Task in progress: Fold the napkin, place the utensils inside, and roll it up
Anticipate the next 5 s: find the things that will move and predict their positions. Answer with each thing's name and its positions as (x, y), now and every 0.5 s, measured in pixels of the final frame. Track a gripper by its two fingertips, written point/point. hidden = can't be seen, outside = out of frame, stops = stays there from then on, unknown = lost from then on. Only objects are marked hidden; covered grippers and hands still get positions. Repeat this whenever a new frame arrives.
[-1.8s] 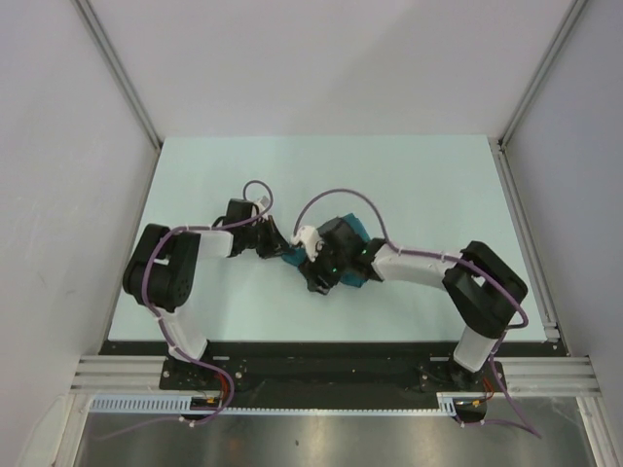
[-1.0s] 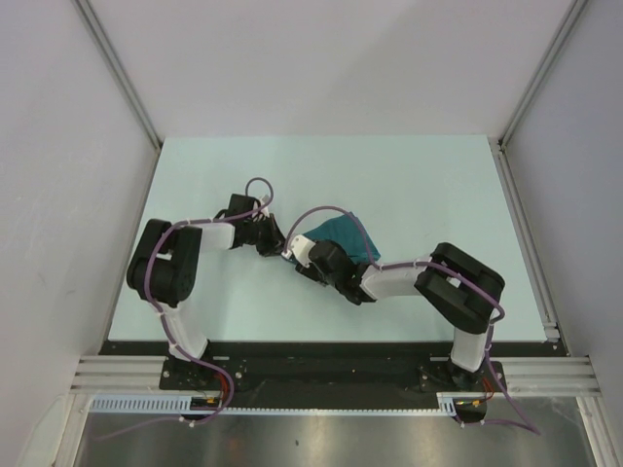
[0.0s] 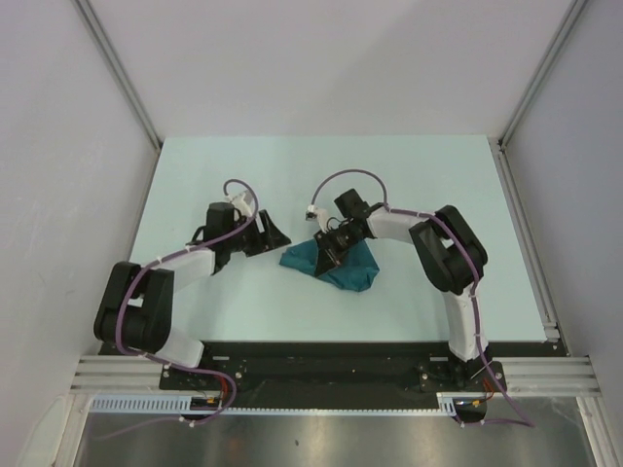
teal cloth napkin: (337, 262) (343, 263) (345, 263) (345, 267) (345, 272) (346, 275) stops
robot's left gripper: (273, 246)/(289, 240) (289, 250)/(305, 250) (297, 253)/(312, 252) (283, 251)/(302, 248) (288, 260)/(306, 256) (304, 256)/(304, 256) (305, 258)/(305, 258) (304, 259)/(304, 259) (304, 260)/(304, 259) (284, 239)/(304, 233) (288, 250)/(307, 247)
robot's right gripper: (316, 275)/(316, 274) (324, 272)/(325, 272) (326, 271)/(326, 271) (324, 275)/(325, 275) (321, 281)/(322, 282) (321, 282)/(322, 282) (317, 279)/(328, 269) (322, 304)/(336, 288) (334, 298)/(338, 294) (336, 296)/(336, 296) (344, 294)/(344, 294)

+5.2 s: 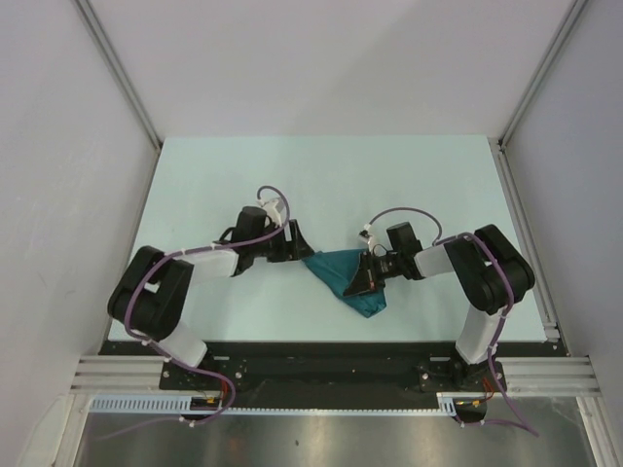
robot's left gripper: (293, 254)/(313, 252) (312, 254)/(324, 252) (319, 256)/(319, 256) (318, 258)/(318, 258) (319, 258)/(319, 258) (318, 258)/(319, 257) (293, 248)/(314, 243) (311, 260)/(329, 260) (333, 263)/(346, 261) stops
robot's right gripper: (345, 294)/(345, 294) (345, 294)/(345, 294) (338, 281)/(347, 281) (312, 294)/(325, 278) (326, 302)/(338, 286) (339, 295)/(341, 293) (338, 293)/(338, 293) (343, 291)/(343, 291) (343, 291)/(343, 291) (343, 291)/(344, 291) (346, 277)/(361, 271)

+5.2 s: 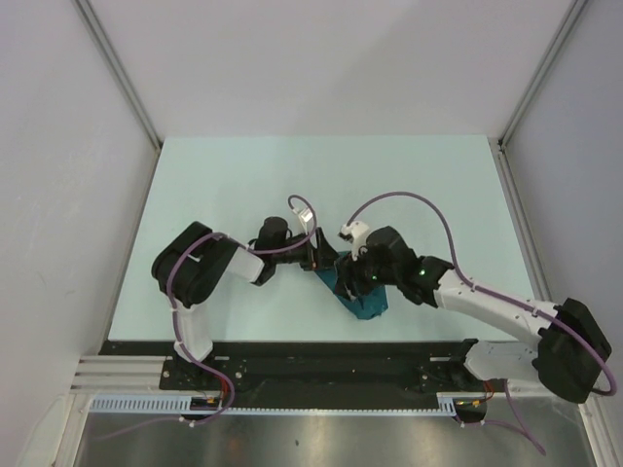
teal cloth napkin: (355, 280) (355, 279) (355, 279) (355, 278) (355, 275) (355, 273) (356, 274) (357, 274) (327, 264) (315, 261) (314, 266)
robot's left gripper: (335, 266)/(347, 263) (335, 266)/(348, 263) (335, 266)/(348, 262) (335, 265)/(349, 261) (309, 228)/(327, 222) (307, 247)/(326, 242) (325, 250)/(339, 245) (335, 260)/(335, 260) (305, 258)/(305, 258) (285, 257)/(295, 250) (284, 256)/(295, 247)
robot's right gripper: (334, 289)/(349, 278) (342, 314)/(356, 300) (351, 312)/(366, 300) (357, 308)/(362, 305) (358, 305)/(361, 304) (360, 303)/(363, 304) (360, 303)/(363, 304) (360, 303)/(363, 303) (340, 290)/(343, 290) (324, 284)/(326, 284) (324, 288)/(326, 287)

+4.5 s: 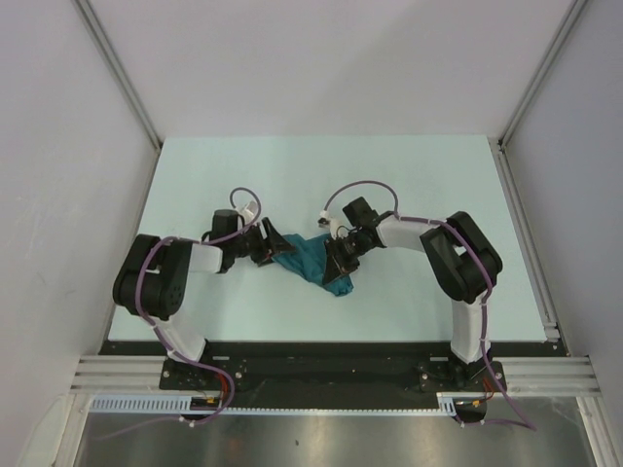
teal cloth napkin: (314, 261) (314, 266) (315, 271) (317, 274) (317, 276) (317, 278) (311, 276) (312, 275) (315, 275) stops
robot's left gripper: (284, 256)/(295, 248) (284, 256)/(295, 247) (288, 261)/(296, 255) (295, 265)/(295, 265) (292, 265)/(292, 265) (290, 265)/(290, 265) (278, 259)/(296, 248) (265, 249)/(286, 241) (300, 249)/(321, 249) (314, 277)/(332, 276) (313, 276)/(333, 276)
robot's right gripper: (324, 284)/(326, 284) (324, 289)/(326, 288) (325, 296)/(326, 295) (327, 299)/(331, 295) (311, 275)/(322, 259) (309, 300)/(318, 283) (321, 287)/(321, 287) (324, 291)/(324, 291) stops

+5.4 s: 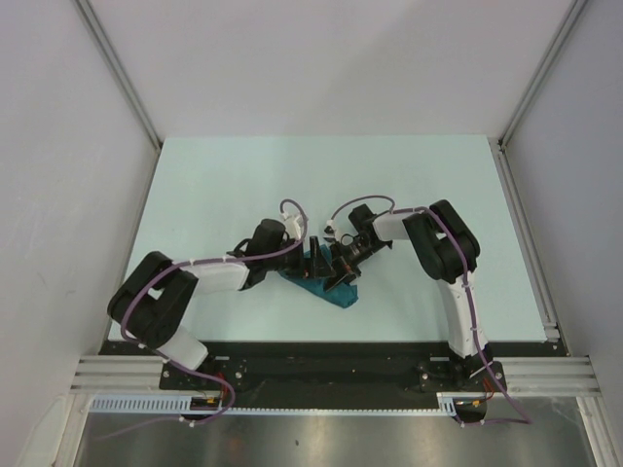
teal cloth napkin: (319, 276) (320, 277) (320, 277) (319, 276) (316, 275) (314, 274) (309, 277) (304, 281) (305, 282) (312, 282) (313, 280)
robot's left gripper: (315, 273)/(335, 273) (317, 272)/(336, 272) (316, 270)/(333, 267) (318, 265)/(332, 261) (318, 265)/(332, 261) (317, 265)/(331, 259) (278, 226)/(294, 215) (253, 231)/(272, 221) (263, 267)/(283, 260) (281, 274)/(300, 268) (302, 273)/(317, 267)
robot's right gripper: (326, 291)/(326, 291) (333, 281)/(340, 282) (344, 287)/(358, 282) (330, 302)/(346, 284) (329, 304)/(340, 283) (327, 292)/(331, 285) (326, 291)/(326, 291) (317, 298)/(317, 298) (321, 293)/(321, 293) stops

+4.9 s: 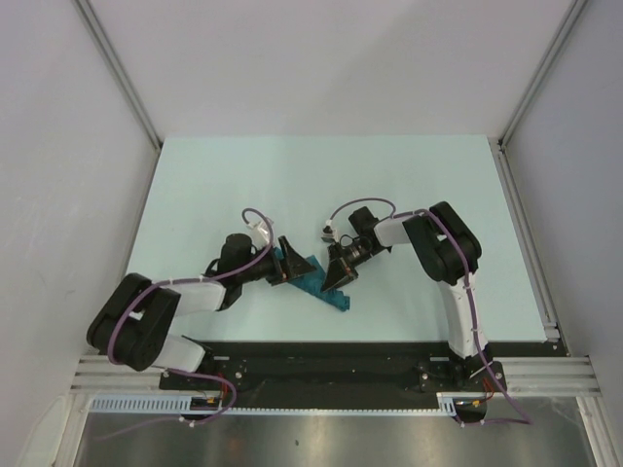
teal cloth napkin: (312, 280) (314, 278) (315, 277) (317, 274) (316, 271) (317, 267) (320, 266) (323, 265) stops
robot's left gripper: (301, 274)/(316, 267) (309, 268)/(321, 262) (309, 266)/(322, 259) (309, 265)/(322, 258) (309, 259)/(325, 251) (266, 205)/(284, 195) (283, 247)/(302, 239) (297, 255)/(301, 254) (306, 246)/(306, 246) stops
robot's right gripper: (324, 291)/(324, 291) (323, 285)/(329, 288) (331, 280)/(344, 270) (321, 292)/(333, 274) (327, 281)/(331, 276) (330, 280)/(332, 278) (333, 278)/(335, 278) (334, 277)/(335, 277) (332, 269)/(344, 269) (308, 254)/(327, 241) (311, 272)/(328, 256)

